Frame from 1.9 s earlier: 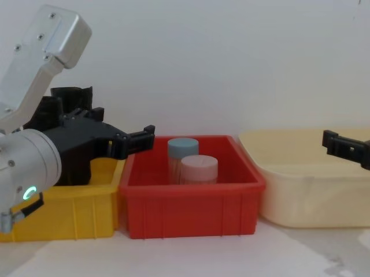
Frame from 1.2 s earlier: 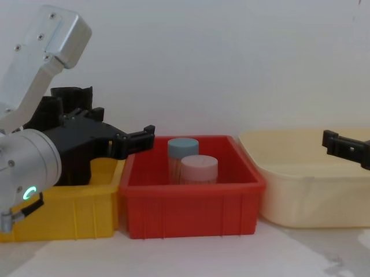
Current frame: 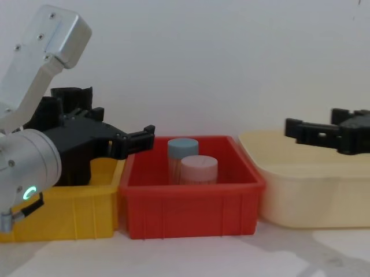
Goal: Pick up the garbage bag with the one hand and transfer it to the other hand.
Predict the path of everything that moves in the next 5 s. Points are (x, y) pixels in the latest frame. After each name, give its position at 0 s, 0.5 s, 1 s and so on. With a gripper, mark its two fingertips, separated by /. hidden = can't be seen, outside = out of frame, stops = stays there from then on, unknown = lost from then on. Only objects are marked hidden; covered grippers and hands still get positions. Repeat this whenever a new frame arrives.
pink-lidded toothpick jar: (199, 185) (199, 185) (199, 185) (199, 185) (200, 185) (203, 178) (215, 146) (254, 89) (282, 94) (285, 139) (313, 166)
robot's right gripper: (287, 126)/(331, 113) (229, 137)/(265, 121) (209, 151)/(242, 131) (196, 165)/(226, 144) (186, 173)/(216, 151) (187, 171)/(207, 156) (198, 139)/(218, 126) (241, 65)/(263, 55) (273, 70)/(295, 60) (272, 113)/(292, 101) (268, 129)/(298, 110)

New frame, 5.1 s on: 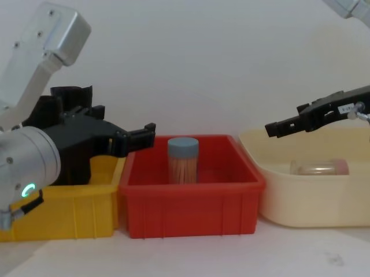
black garbage bag roll with red sticker: (48, 153) (48, 153) (48, 153) (48, 153) (48, 153) (48, 153) (48, 153) (56, 137) (70, 114) (109, 67) (161, 66)
robot's left gripper: (107, 107)/(155, 125) (100, 100)/(149, 117) (61, 106)/(113, 123) (10, 111)/(68, 128) outside/(45, 126) (17, 111)/(66, 123) (42, 115)/(80, 122) (56, 116)/(77, 119) (72, 78)/(89, 81) (111, 29)/(126, 31) (163, 30)/(177, 30)

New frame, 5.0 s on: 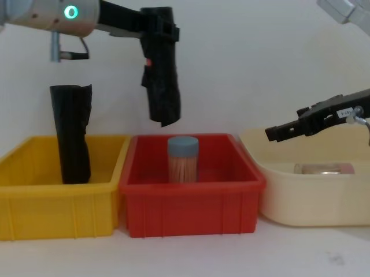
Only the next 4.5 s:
black garbage bag roll with red sticker: (161, 66) (183, 61) (186, 60) (189, 60) (192, 59) (192, 59) (194, 61) (201, 68) (250, 74) (320, 84)
robot's left gripper: (163, 30)/(177, 30) (186, 26)/(200, 26) (193, 24)/(207, 24) (195, 24)/(209, 24) (196, 23)/(210, 24) (196, 23)/(210, 24) (193, 23)/(214, 24) (185, 23)/(222, 24) stops
robot's right gripper: (269, 135)/(298, 115) (267, 133)/(295, 113) (240, 109)/(269, 93) (209, 99)/(238, 85) (183, 93)/(212, 81) (166, 84)/(195, 73) (166, 79)/(183, 72) (176, 80)/(192, 74) (226, 87)/(242, 81) (295, 95)/(312, 88)

